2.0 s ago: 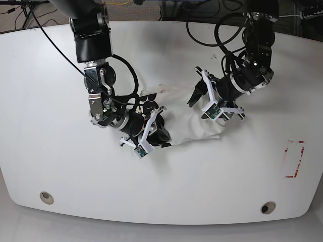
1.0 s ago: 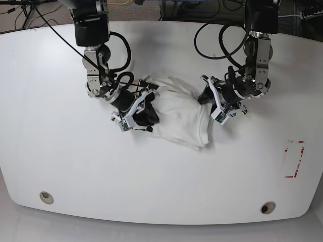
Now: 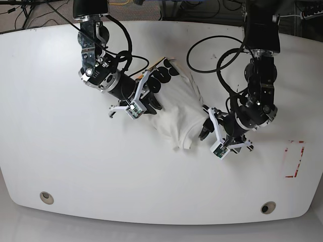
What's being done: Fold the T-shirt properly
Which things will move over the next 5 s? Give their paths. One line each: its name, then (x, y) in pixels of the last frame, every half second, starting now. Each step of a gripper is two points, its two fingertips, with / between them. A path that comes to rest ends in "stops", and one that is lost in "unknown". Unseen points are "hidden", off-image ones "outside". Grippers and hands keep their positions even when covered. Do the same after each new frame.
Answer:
white T-shirt with black print: (173, 103) (173, 103) (174, 102) (168, 105) (173, 102) (173, 102) (175, 102) (182, 103) (216, 103) (269, 96) (297, 94)
robot's left gripper: (213, 148)/(201, 138) (188, 107)/(178, 96) (179, 93)/(170, 85) (192, 110)/(183, 101) (202, 126)/(192, 115) (181, 136)/(165, 125) (175, 115)/(153, 105) (190, 113)/(169, 104) (236, 114)/(215, 107) (284, 106)/(265, 99) (308, 103)/(290, 96)
robot's right gripper: (158, 110)/(154, 113) (153, 110)/(149, 113) (151, 99)/(147, 102) (159, 92)/(155, 94) (161, 101)/(157, 104) (124, 114)/(119, 117) (108, 116)/(103, 119) (108, 114)/(103, 117) (108, 114)/(103, 116) (109, 113)/(104, 116) (113, 112)/(108, 114)

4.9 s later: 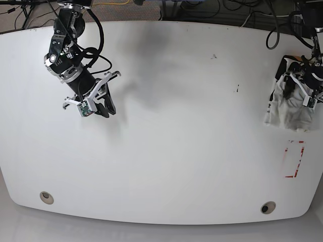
white T-shirt with black print: (295, 94) (309, 91) (312, 90) stops
robot's left gripper: (306, 103)/(288, 96) (321, 100)/(304, 93) outside/(309, 112) (297, 133)/(274, 124) (260, 102)/(238, 95) (243, 41)/(223, 34) outside outside outside outside outside
robot's right gripper: (113, 113)/(108, 116) (114, 105)/(109, 108) (113, 108)/(108, 110) (114, 123)/(109, 126) (96, 111)/(90, 113) (92, 64)/(87, 66) (97, 19)/(93, 21) outside outside outside outside

